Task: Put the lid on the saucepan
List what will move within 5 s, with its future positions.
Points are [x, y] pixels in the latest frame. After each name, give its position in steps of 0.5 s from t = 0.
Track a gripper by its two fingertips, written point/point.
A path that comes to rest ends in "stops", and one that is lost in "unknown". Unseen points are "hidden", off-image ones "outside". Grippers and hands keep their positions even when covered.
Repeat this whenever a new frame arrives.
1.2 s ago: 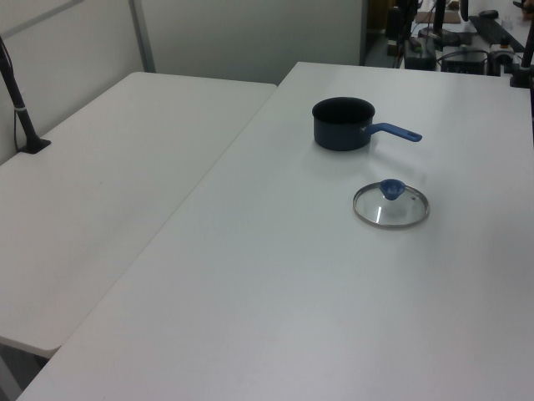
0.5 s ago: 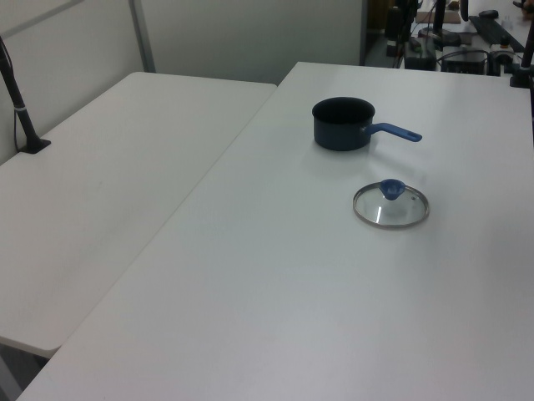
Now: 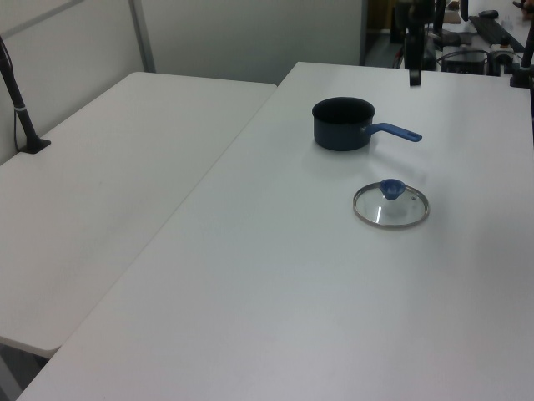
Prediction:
glass lid with blue knob: [390, 203] [390, 203] [390, 203] [389, 207] [384, 189] [369, 122] [349, 98] [343, 99] [345, 107] stops
gripper: [419, 72]/[415, 87] [408, 149]/[398, 167] [396, 176]/[386, 194] [393, 189]/[386, 203] [390, 175]/[383, 188] [378, 103]/[366, 112] [358, 82]/[341, 88] [355, 85]/[336, 90] [355, 95]/[336, 100] [360, 77]/[333, 83] [388, 40]/[358, 45]

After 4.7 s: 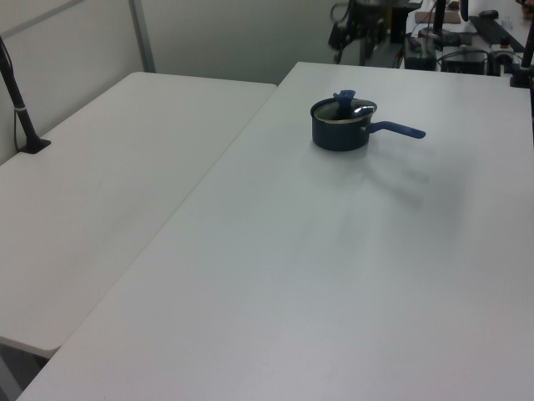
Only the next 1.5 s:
gripper: [368, 57]/[339, 61] [394, 40]/[364, 47] [400, 52]/[372, 60] [402, 47]/[385, 60]

